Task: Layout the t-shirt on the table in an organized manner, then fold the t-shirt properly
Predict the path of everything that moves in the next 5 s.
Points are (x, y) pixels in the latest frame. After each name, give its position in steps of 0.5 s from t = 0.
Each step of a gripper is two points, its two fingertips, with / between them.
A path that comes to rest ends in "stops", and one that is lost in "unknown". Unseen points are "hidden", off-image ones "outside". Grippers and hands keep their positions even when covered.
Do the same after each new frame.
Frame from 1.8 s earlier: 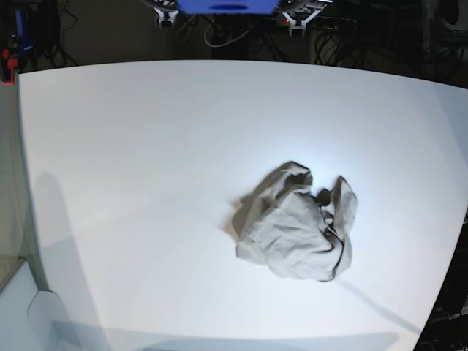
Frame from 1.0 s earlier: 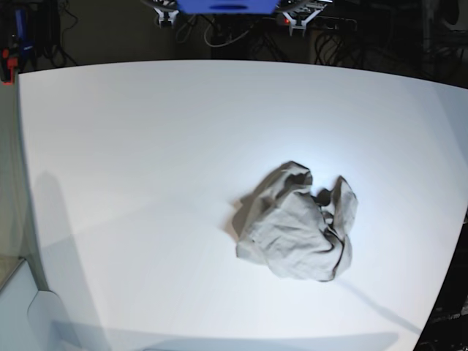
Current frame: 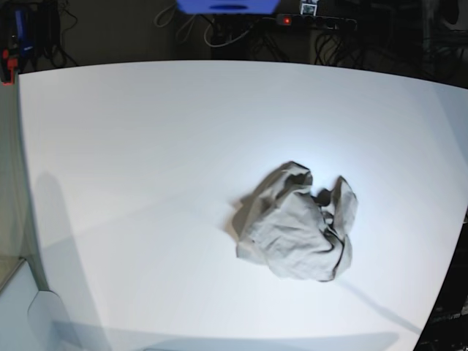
robot's left gripper: outside outside (343, 27)/(343, 27) (350, 48)/(350, 48) (350, 62)/(350, 62) (381, 98)/(367, 97) (392, 100)/(377, 100) (389, 107)/(375, 107) (390, 117)/(376, 117) (390, 115)/(375, 115) (394, 113)/(380, 114)
robot's right gripper: outside outside (142, 23)/(141, 23) (135, 61)/(134, 61) (175, 112)/(174, 112) (226, 175)/(225, 175) (250, 229)/(242, 234) (264, 230)/(247, 240) (256, 231)/(240, 240) (262, 229)/(246, 238) (259, 236)/(258, 236)

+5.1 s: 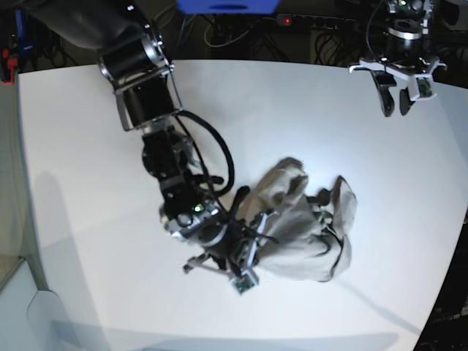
grey t-shirt: (294, 224) (263, 251) (157, 254) (101, 287) (116, 276) (199, 238) (225, 207) (235, 195) stops
robot's left gripper: (398, 113)/(383, 113) (400, 113)/(386, 114) (401, 106)/(387, 107) (401, 99)/(387, 100) (401, 101)/(387, 101) (399, 102)/(385, 103) (398, 100)/(384, 102) (363, 106)/(348, 107) (287, 151)/(272, 149) (266, 162)/(252, 161) (266, 154)/(252, 153)
robot's right gripper: (255, 257)/(253, 257) (188, 344)/(185, 345) outside outside outside outside (384, 260)/(373, 288) (218, 270)/(195, 291) (160, 233)/(128, 252) (155, 232)/(124, 250) (156, 234)/(124, 253)

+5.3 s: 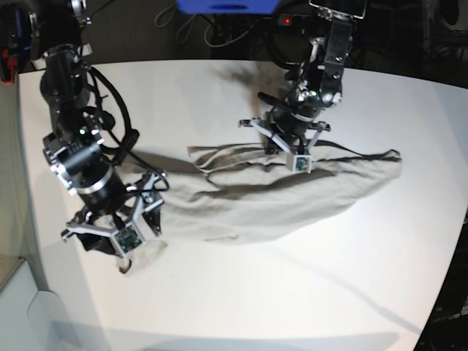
grey t-shirt: (235, 195) (237, 195) (237, 195) (237, 195) (237, 194) (239, 193) (240, 192) (241, 192) (241, 192) (263, 176) (300, 150)
robot's left gripper: (267, 150)/(267, 150) (282, 153)/(282, 153) (289, 152)/(279, 152) (288, 156)/(257, 160) (284, 153)/(254, 159) (286, 151)/(286, 151) (347, 138)/(347, 138) (330, 142)/(322, 145) (278, 150)/(277, 150) (353, 137)/(353, 137) (436, 125)/(436, 125)
robot's right gripper: (156, 234)/(124, 253) (156, 234)/(124, 252) (162, 234)/(130, 252) (162, 232)/(130, 250) (161, 231)/(129, 249) (161, 231)/(129, 250) (161, 233)/(129, 251) (170, 228)/(139, 248) (171, 226)/(140, 246) (168, 228)/(137, 248) (175, 227)/(144, 246)

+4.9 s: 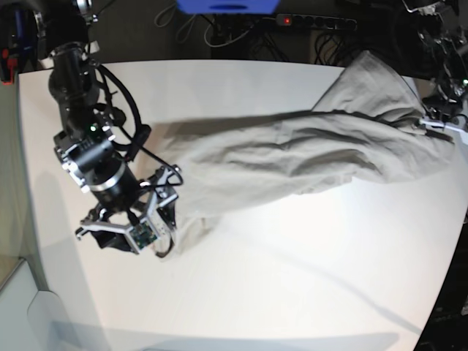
grey t-shirt: (300, 150) (300, 150) (300, 150) (300, 150) (286, 160) (246, 202) (247, 231) (275, 258) (298, 253) (290, 249) (234, 275)
robot's left gripper: (430, 124)/(430, 125) (428, 121)/(428, 121) (431, 113)/(430, 113) (436, 111)/(435, 111) (432, 101)/(432, 101) (432, 103)/(432, 103) (432, 109)/(432, 109) (433, 109)/(433, 109) (433, 111)/(433, 112) (434, 115)/(434, 115) (433, 120)/(433, 120)
robot's right gripper: (171, 229)/(140, 248) (181, 216)/(153, 236) (184, 243)/(160, 259) (183, 228)/(160, 241) (167, 268)/(165, 269) outside outside outside outside outside outside

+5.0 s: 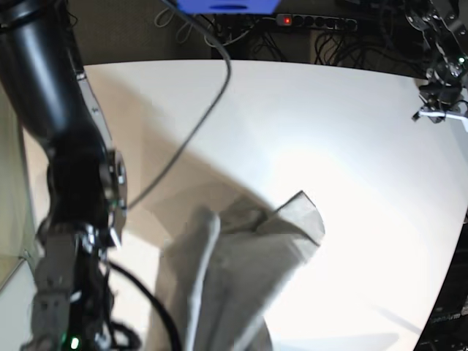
grey t-shirt: (230, 276) (209, 246) (201, 228) (190, 218) (189, 206) (189, 203) stops
robot's left gripper: (433, 120)/(433, 121) (433, 122)/(433, 123) (432, 125)/(432, 125) (429, 136)/(429, 137) (424, 134)/(424, 134) (395, 136)/(390, 141) (344, 200)/(329, 211) (300, 200)/(286, 205) (308, 194)/(293, 203) (307, 197)/(292, 206) (305, 202)/(303, 203)
robot's right gripper: outside (152, 350)/outside (110, 275)/(107, 276) (61, 219)/(58, 219) (54, 198)/(28, 190) (67, 194)/(40, 191) (69, 193)/(42, 190) (68, 181)/(42, 179) (64, 182)/(37, 181) (64, 183)/(38, 181) (61, 183)/(34, 181)

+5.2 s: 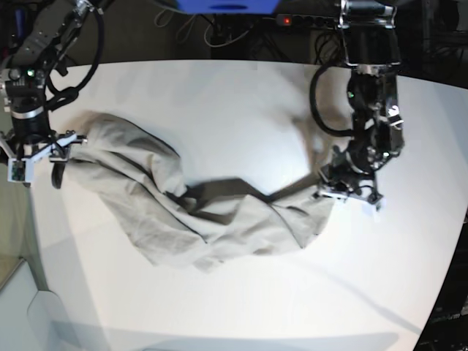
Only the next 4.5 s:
grey t-shirt: (192, 200) (219, 190) (265, 184) (259, 183) (257, 183) (257, 183) (250, 188) (242, 203) (239, 216) (243, 211)
robot's left gripper: (319, 193)/(318, 193) (414, 197)/(412, 198) (442, 192)/(441, 193) (430, 162)/(429, 163) (423, 156)/(421, 157) (423, 156)/(422, 157) (426, 156)/(425, 157) (441, 166)/(440, 167) stops
robot's right gripper: (60, 186)/(33, 184) (91, 193)/(63, 196) (145, 180)/(118, 192) (220, 202)/(200, 226) (258, 188)/(240, 209) (264, 186)/(247, 205) (223, 244)/(222, 245) outside outside (130, 304)/(108, 310)

